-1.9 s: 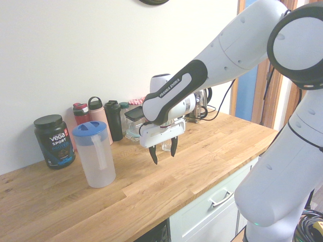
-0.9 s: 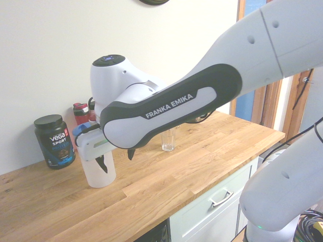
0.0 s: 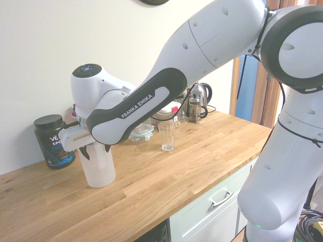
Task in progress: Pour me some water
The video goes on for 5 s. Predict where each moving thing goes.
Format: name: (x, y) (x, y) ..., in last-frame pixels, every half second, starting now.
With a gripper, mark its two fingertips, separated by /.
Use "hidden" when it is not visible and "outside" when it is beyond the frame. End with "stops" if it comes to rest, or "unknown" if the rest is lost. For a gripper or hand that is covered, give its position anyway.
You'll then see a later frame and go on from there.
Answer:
translucent pitcher with blue lid: (94, 154) (92, 155) (89, 155) (93, 154) (129, 151) (162, 142) (188, 130) (202, 120) (202, 111) (200, 117) (196, 121)
robot gripper: (89, 160)/(107, 152) (91, 159)/(103, 152) (92, 157)/(99, 152) (96, 153)/(104, 147) (136, 145)/(143, 139) (171, 134)/(178, 129) (199, 123)/(205, 119) (214, 113)/(217, 110) (212, 101)/(213, 99) (207, 105)/(209, 102) (200, 110)/(202, 107)

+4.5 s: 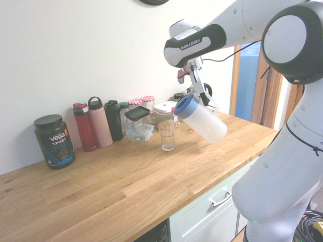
translucent pitcher with blue lid: (200, 117) (196, 121) (195, 118) (198, 112) (202, 116) (193, 126) (159, 123) (117, 130) (99, 148) (95, 157) (97, 157)
robot gripper: (206, 106)/(208, 103) (200, 110)/(202, 107) (198, 107)/(200, 105) (205, 102)/(207, 100) (212, 107)/(216, 104) (203, 121)/(208, 117) (167, 125)/(173, 121) (123, 135)/(129, 132) (102, 152)/(108, 149) (95, 160)/(103, 155) (94, 160)/(106, 154)

